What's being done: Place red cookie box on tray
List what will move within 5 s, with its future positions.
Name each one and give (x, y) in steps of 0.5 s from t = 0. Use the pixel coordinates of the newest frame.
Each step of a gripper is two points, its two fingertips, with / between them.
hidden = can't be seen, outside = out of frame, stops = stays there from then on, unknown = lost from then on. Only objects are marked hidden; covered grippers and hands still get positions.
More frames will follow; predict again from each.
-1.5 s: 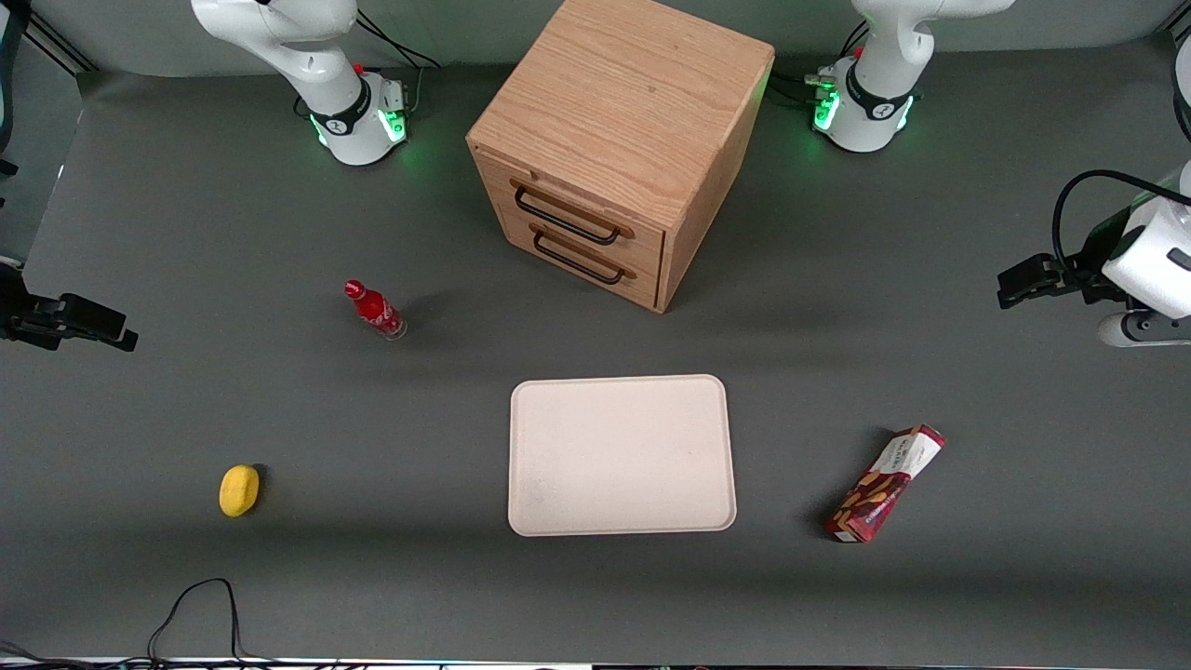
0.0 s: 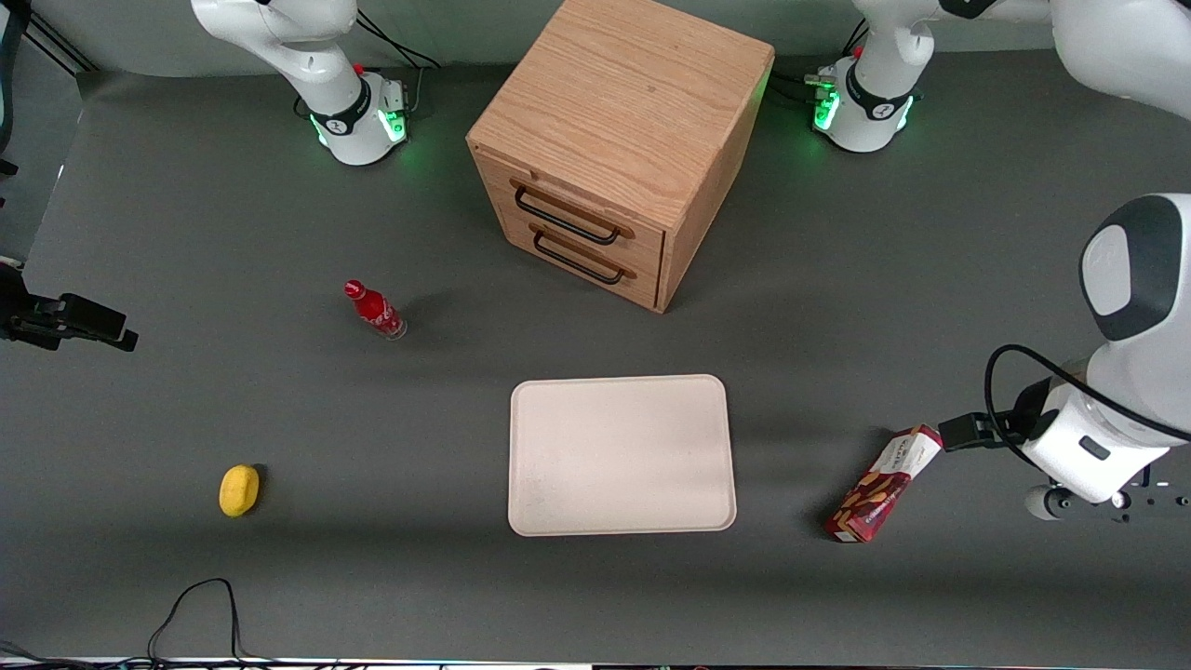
red cookie box: (886, 484) (886, 484) (886, 484) (886, 484) (886, 484) (886, 484) (886, 484) (885, 483) (890, 482) (924, 463) (991, 370)
gripper: (947, 442)/(1022, 439) (961, 448)/(1040, 472) (955, 441)/(1029, 480) (933, 432)/(999, 471) (896, 436)/(950, 473) (871, 451)/(919, 486) (867, 460)/(910, 491) (875, 476)/(894, 489) (885, 483)/(886, 484) (928, 474)/(930, 475) (1000, 370)/(1002, 371)

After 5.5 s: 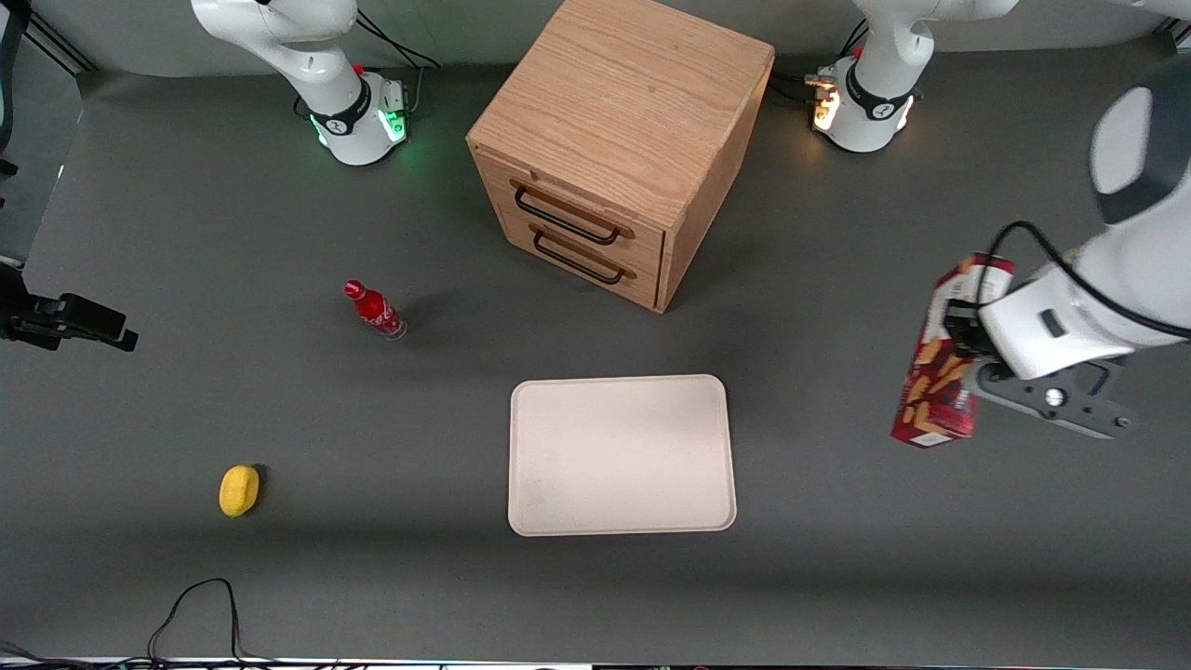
red cookie box: (953, 352) (794, 341) (750, 355) (721, 399) (710, 431) (712, 445) stops
gripper: (958, 351)/(960, 351) (796, 338)/(798, 338) (748, 347)/(749, 347) (715, 405)/(717, 405) (708, 435)/(709, 435) (710, 451)/(711, 451) (695, 454)/(732, 450) (710, 420)/(772, 413) (786, 331)/(864, 328) (917, 307)/(1000, 317) (992, 288)/(1074, 299)

